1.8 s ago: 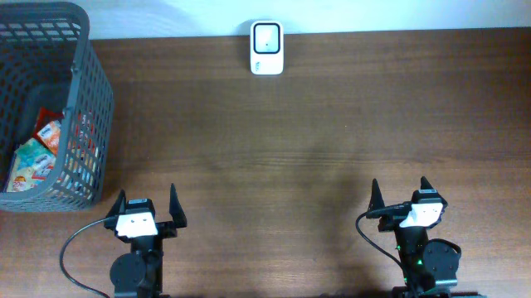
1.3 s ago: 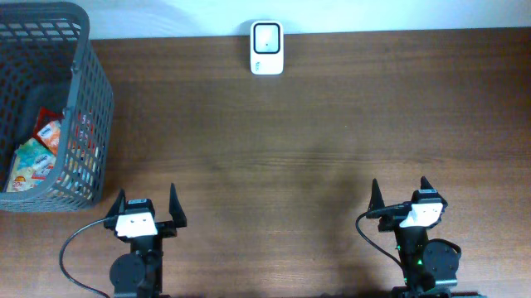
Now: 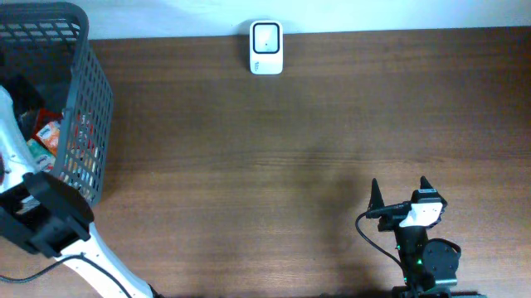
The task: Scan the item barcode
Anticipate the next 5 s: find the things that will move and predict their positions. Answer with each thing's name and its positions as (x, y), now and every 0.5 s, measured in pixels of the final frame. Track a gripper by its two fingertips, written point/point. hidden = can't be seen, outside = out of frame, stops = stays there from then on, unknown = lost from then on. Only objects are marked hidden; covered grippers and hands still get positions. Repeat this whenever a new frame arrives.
orange tissue pack: (51, 137) (51, 137) (134, 35) (212, 118) (247, 120) stops
teal tissue pack: (35, 155) hidden hidden (35, 155) (35, 155) (35, 155) hidden (151, 31) (182, 53) (233, 89) (280, 123)
robot's left gripper: (8, 119)/(29, 105) (56, 139)/(59, 137) (111, 19)/(112, 19) (210, 113)/(212, 113) (227, 103)/(257, 101) outside/(5, 95) (38, 163)/(53, 154) (14, 73)/(14, 73) (284, 109)/(284, 109) (156, 48)/(203, 35) (4, 121)/(33, 85)

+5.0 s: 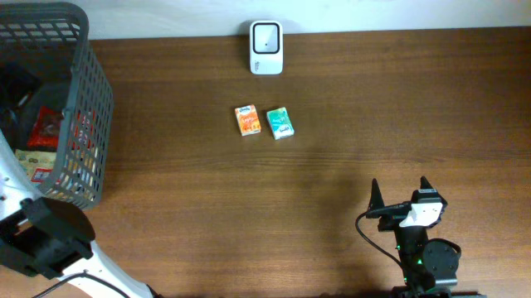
red Hacks candy bag: (61, 130) (57, 122) (49, 108) (145, 64) (321, 83) (333, 130) stops
yellow snack bag: (48, 171) (48, 171) (48, 171) (48, 171) (48, 171) (48, 171) (48, 171) (48, 171) (48, 171) (149, 150) (257, 129)
robot's left gripper: outside/(29, 85) (37, 128)/(62, 97) (62, 130)/(66, 124) (20, 10)/(25, 4) (328, 89)/(334, 89) (306, 78)/(345, 84) outside (28, 164)/(53, 132) (52, 181)/(64, 165) outside (184, 36)/(184, 36)

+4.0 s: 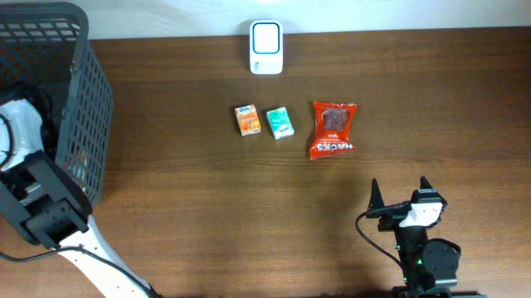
yellow snack bag: (48, 171) (156, 149) (264, 127) (338, 108) (353, 119) (369, 129) (378, 136) (378, 136) (378, 136) (378, 136) (382, 145)
robot's left gripper: (53, 178)/(61, 169) outside (209, 42)/(209, 42) (341, 107)/(341, 107) (368, 114)/(369, 114) (282, 91)/(314, 92) (137, 88)/(182, 71) (131, 88)/(176, 71) stops
robot's right gripper: (376, 181)/(420, 178) (376, 181)/(420, 178) (376, 181)/(420, 178) (376, 181)/(420, 178) (376, 181)/(420, 178) (376, 181)/(420, 178) (376, 181)/(420, 178) (348, 203)/(376, 175) (388, 149)/(437, 143) (373, 135)/(412, 143) (382, 141)/(382, 141)

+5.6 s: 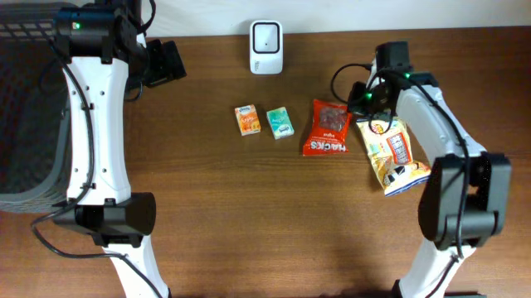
teal tissue pack: (280, 123) (264, 124) stops
red Hacks candy bag: (329, 128) (290, 137) stops
yellow snack bag: (391, 155) (391, 155) (386, 155) (382, 155) (375, 151) (359, 131) (363, 124) (363, 144) (363, 143) (362, 130) (362, 131)
robot's right gripper: (352, 107)/(353, 107) (304, 121)/(306, 122) (392, 149)/(394, 149) (353, 145)/(388, 151) (339, 138)/(375, 133) (335, 87)/(336, 87) (348, 87)/(348, 87) (379, 110)/(391, 122) (356, 161)/(368, 164) (358, 156)/(358, 156) (362, 99)/(367, 100)

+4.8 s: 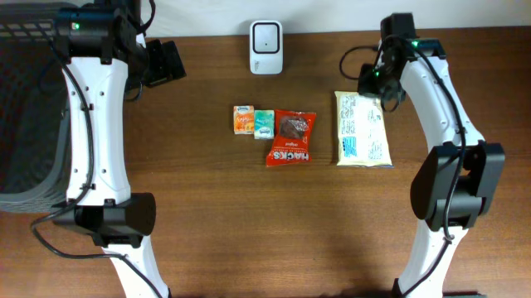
yellow snack bag: (362, 130) (362, 132) (362, 132) (363, 129) (314, 83) (258, 43) (329, 88) (332, 110) (359, 123) (402, 130) (403, 128)
robot's right gripper: (367, 90)/(371, 90) (359, 101)/(381, 105) (324, 136)/(358, 134) (352, 134)/(357, 134) (300, 72)/(300, 72) (264, 28)/(264, 28) (328, 87)/(328, 87) (350, 82)/(380, 88) (338, 120)/(346, 126) (425, 116)/(425, 116) (345, 119)/(380, 122)

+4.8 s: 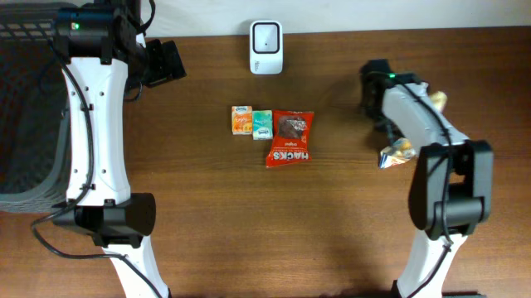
yellow snack bag: (411, 128) (393, 128) (345, 100) (269, 44) (267, 47) (270, 48) (272, 49) (274, 50) (438, 83) (529, 164) (529, 164)
robot's right gripper: (413, 131)/(415, 131) (374, 114)/(409, 128) (339, 96)/(339, 96) (266, 36)/(267, 36) (258, 38)/(258, 39) (266, 44)/(267, 45) (270, 61)/(270, 61) (270, 53)/(271, 53) (502, 76)/(503, 76) outside (327, 102)/(341, 103)

